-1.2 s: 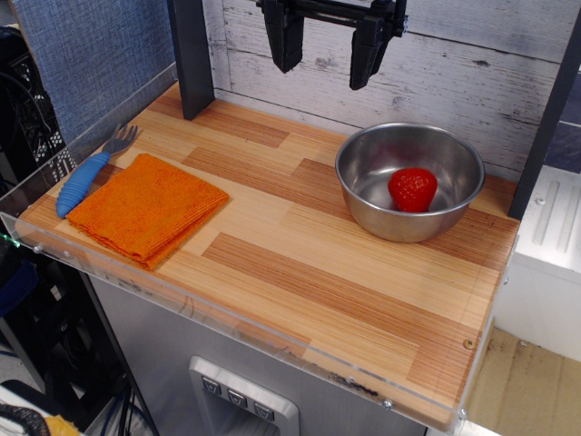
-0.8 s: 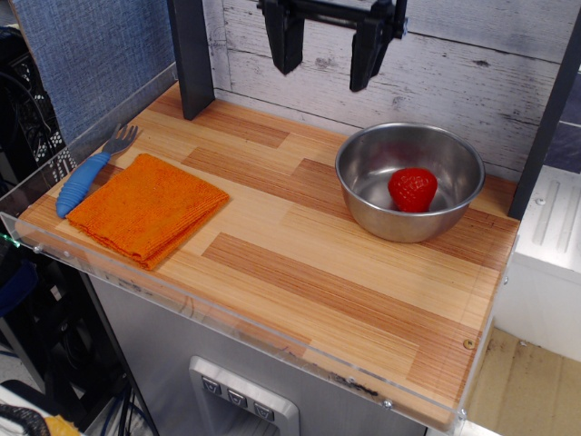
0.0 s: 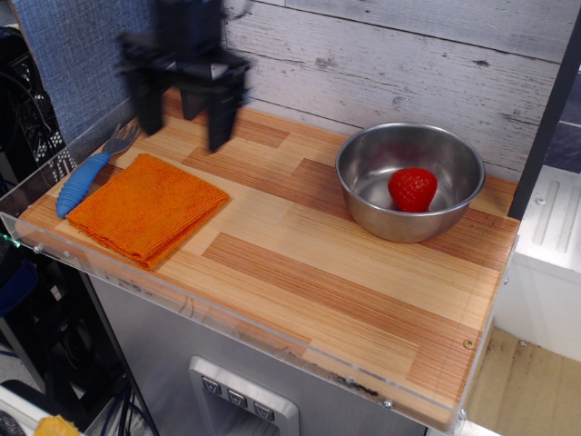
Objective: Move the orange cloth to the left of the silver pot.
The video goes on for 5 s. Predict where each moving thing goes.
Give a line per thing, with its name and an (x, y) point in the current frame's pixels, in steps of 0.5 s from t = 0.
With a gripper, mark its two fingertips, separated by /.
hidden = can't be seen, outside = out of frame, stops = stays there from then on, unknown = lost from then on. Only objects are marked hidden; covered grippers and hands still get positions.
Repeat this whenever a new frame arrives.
orange cloth: (146, 209) (146, 209) (146, 209) (146, 209) (144, 211) (143, 213) (141, 208) (174, 205) (206, 196) (233, 181) (233, 180)
black gripper: (152, 133)/(216, 151) (133, 161)/(190, 182) (120, 180)/(170, 202) (117, 187)/(159, 210) (110, 208)/(152, 233) (103, 230)/(144, 257) (101, 225)/(142, 251) (135, 221)/(178, 246) (170, 211)/(213, 234) (197, 195)/(241, 216) (198, 195)/(242, 217)

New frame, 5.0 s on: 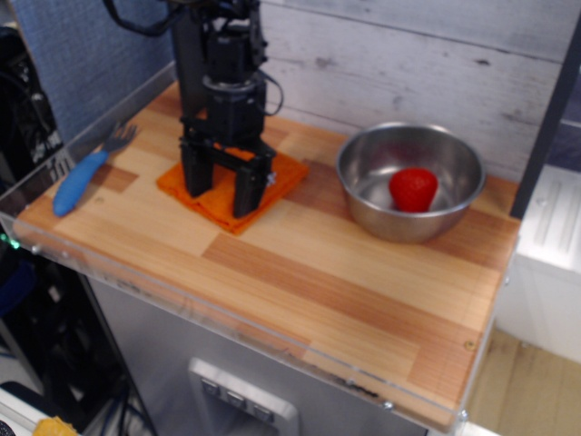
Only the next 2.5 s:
orange cloth: (233, 180) (239, 183) (245, 178) (252, 174) (258, 170) (255, 168)
black gripper: (198, 195)/(242, 217) (204, 200)/(248, 223) (212, 195)/(256, 216) (219, 185)/(265, 206) (224, 173)/(273, 193) (204, 137)/(255, 154)

